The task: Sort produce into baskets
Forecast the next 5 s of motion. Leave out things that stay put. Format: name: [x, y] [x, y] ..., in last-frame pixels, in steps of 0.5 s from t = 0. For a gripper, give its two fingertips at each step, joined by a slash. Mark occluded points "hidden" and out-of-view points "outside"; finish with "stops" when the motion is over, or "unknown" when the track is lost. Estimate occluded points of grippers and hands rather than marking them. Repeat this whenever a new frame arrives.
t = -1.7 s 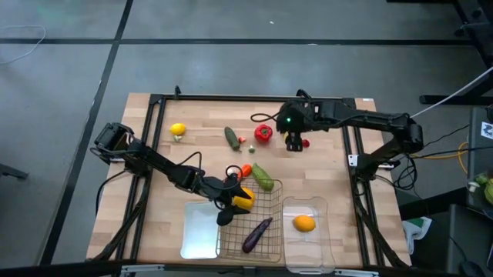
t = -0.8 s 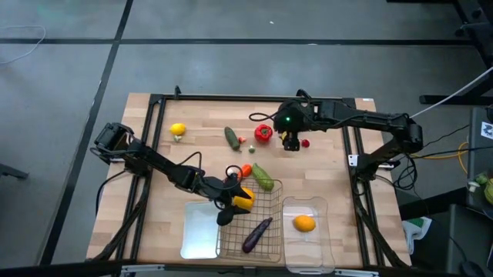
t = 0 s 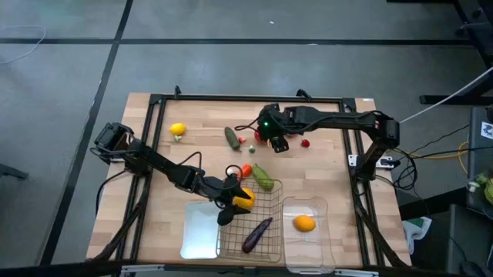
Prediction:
red bell pepper: [263, 133] [263, 133] [263, 133] [262, 133] [262, 134] [262, 135] [263, 136] [263, 131] [261, 141] [262, 173] [261, 200]
robot's right gripper: [271, 137]/[267, 119] [273, 135]/[267, 118] [272, 137]/[264, 121] [269, 136]/[261, 121] [268, 139]/[259, 123] [269, 143]/[261, 128] [268, 142]/[263, 129] [270, 137]/[265, 123] [266, 148]/[261, 131] [270, 183]/[262, 166] [268, 210]/[260, 192]

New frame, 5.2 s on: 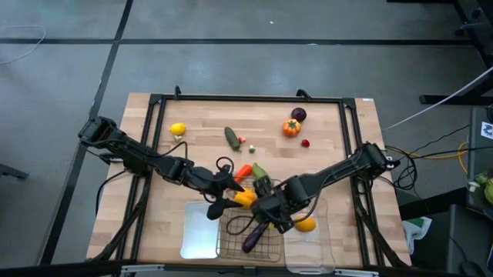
robot's left gripper: [244, 192]/[242, 206] [242, 192]/[240, 206] [241, 192]/[239, 206] [241, 192]/[239, 206] [241, 192]/[239, 206] [242, 191]/[240, 204] [245, 174]/[245, 187] [243, 143]/[247, 152] [225, 129]/[233, 128] [226, 128]/[235, 125] [223, 131]/[233, 129]
robot's right gripper: [268, 214]/[259, 197] [266, 215]/[257, 199] [262, 216]/[254, 200] [261, 218]/[253, 201] [263, 219]/[253, 201] [266, 215]/[257, 196] [275, 199]/[267, 180] [276, 175]/[272, 155] [270, 158]/[270, 140] [264, 155]/[264, 136] [264, 157]/[264, 138]

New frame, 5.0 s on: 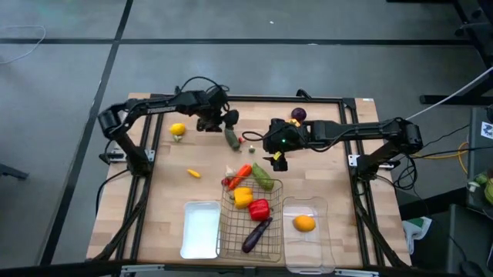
dark green cucumber: [232, 138] [232, 138] [232, 139] [229, 140] [229, 140] [230, 132] [233, 141] [237, 169] [240, 185] [243, 194] [245, 196]
robot's left gripper: [223, 132]/[233, 130] [224, 136]/[235, 134] [225, 139]/[236, 136] [225, 140]/[235, 138] [227, 139]/[234, 138] [229, 130]/[235, 130] [233, 136]/[238, 137] [234, 172]/[239, 176] [235, 187]/[239, 193] [240, 194]/[244, 201] [241, 197]/[243, 204]

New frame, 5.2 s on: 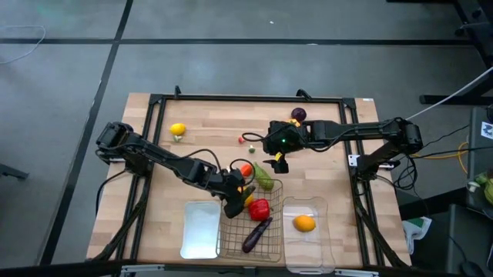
dark green cucumber: [245, 195] [246, 196] [240, 212] stops
light green gourd: [263, 177] [263, 177] [263, 177] [263, 177] [263, 177] [264, 176] [268, 174] [272, 171] [270, 171] [268, 179] [264, 193]
robot's left gripper: [241, 195]/[244, 202] [241, 192]/[245, 202] [242, 189]/[245, 200] [241, 184]/[243, 197] [240, 181]/[240, 194] [239, 181]/[239, 194] [238, 181]/[239, 194] [238, 181]/[239, 194] [238, 180]/[238, 194] [240, 175]/[240, 188] [238, 172]/[239, 185]
robot's right gripper: [264, 161]/[263, 142] [264, 161]/[263, 142] [264, 161]/[267, 144] [262, 166]/[268, 153] [259, 172]/[265, 160] [258, 177]/[264, 165] [260, 174]/[264, 166] [262, 172]/[265, 165] [263, 166]/[265, 159] [262, 188]/[261, 179] [255, 200]/[254, 190]

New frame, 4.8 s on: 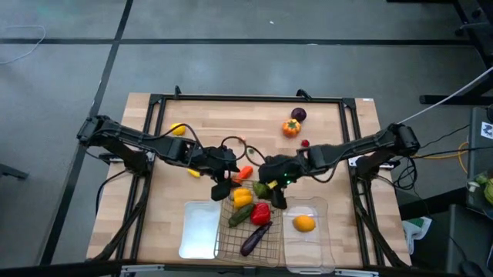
robot's left gripper: [240, 172]/[240, 185] [235, 172]/[236, 185] [234, 172]/[234, 185] [234, 172]/[234, 185] [234, 172]/[234, 185] [235, 167]/[236, 179] [230, 144]/[236, 154] [226, 145]/[229, 157] [225, 158]/[225, 170] [232, 162]/[231, 174] [232, 166]/[231, 178]
robot's right gripper: [258, 197]/[257, 187] [254, 202]/[254, 192] [254, 202]/[254, 192] [254, 203]/[254, 191] [255, 205]/[254, 190] [261, 201]/[260, 185] [270, 179]/[271, 163] [273, 174]/[274, 158] stops

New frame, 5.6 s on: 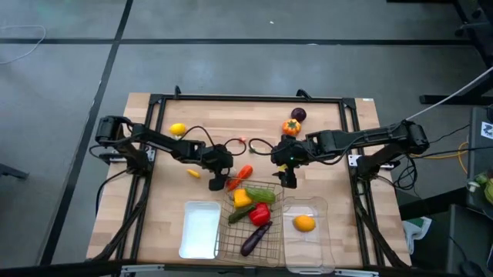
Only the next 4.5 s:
white garlic bulb: [229, 172] [227, 172] [228, 169] [230, 159] [233, 176] [236, 192] [239, 197] stops
robot's left gripper: [232, 168]/[232, 179] [233, 169]/[232, 179] [235, 169]/[234, 178] [233, 156]/[233, 165] [236, 165]/[235, 174] [238, 191]/[236, 201] [245, 196]/[243, 207] [245, 197]/[243, 207] [244, 195]/[243, 205] [245, 191]/[244, 204]

